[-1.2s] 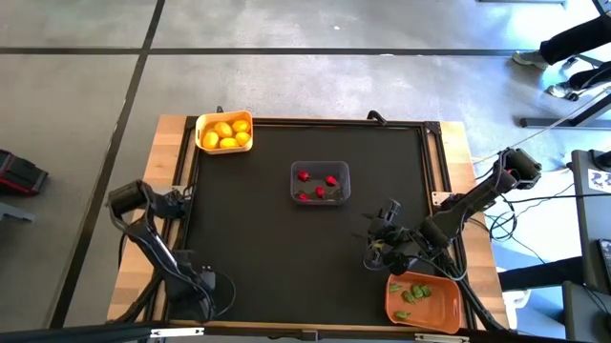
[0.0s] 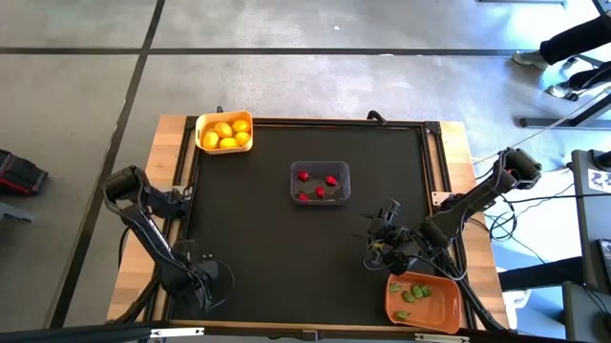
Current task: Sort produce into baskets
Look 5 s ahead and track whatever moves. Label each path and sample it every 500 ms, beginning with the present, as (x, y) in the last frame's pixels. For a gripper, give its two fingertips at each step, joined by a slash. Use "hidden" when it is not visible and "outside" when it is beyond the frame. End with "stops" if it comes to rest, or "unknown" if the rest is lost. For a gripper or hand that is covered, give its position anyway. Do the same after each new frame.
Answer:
red radish: hidden hidden hidden hidden hidden (317, 168) hidden (311, 182) stops
left gripper: (199, 284)/(185, 290) (195, 283)/(188, 287) (211, 285)/(204, 289) (250, 263)/(244, 268) (305, 205)/(303, 212) (318, 164)/(317, 171) (312, 174)/(311, 185) (307, 173)/(306, 181) (288, 177)/(287, 180) (276, 178)/(276, 181) (265, 183)/(265, 185)
right gripper: (351, 233)/(362, 214) (351, 233)/(362, 214) (351, 233)/(362, 214) (351, 229)/(361, 210) (348, 219)/(359, 200) (348, 212)/(359, 193) (350, 208)/(359, 191) (354, 197)/(357, 184) (357, 194)/(358, 187) (373, 192)/(374, 185) (383, 193)/(385, 187)

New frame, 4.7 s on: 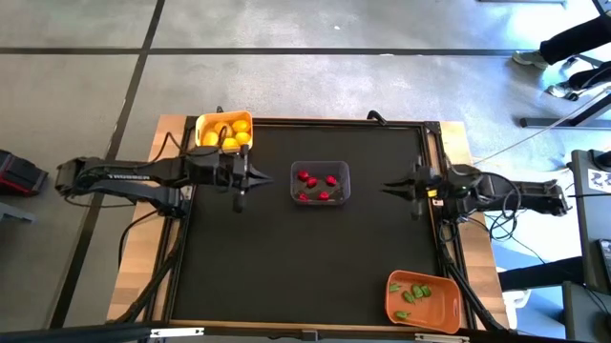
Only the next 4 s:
left gripper: (274, 179)/(274, 182) (259, 185)/(259, 187) (251, 184)/(251, 186) (245, 184)/(245, 186) stops

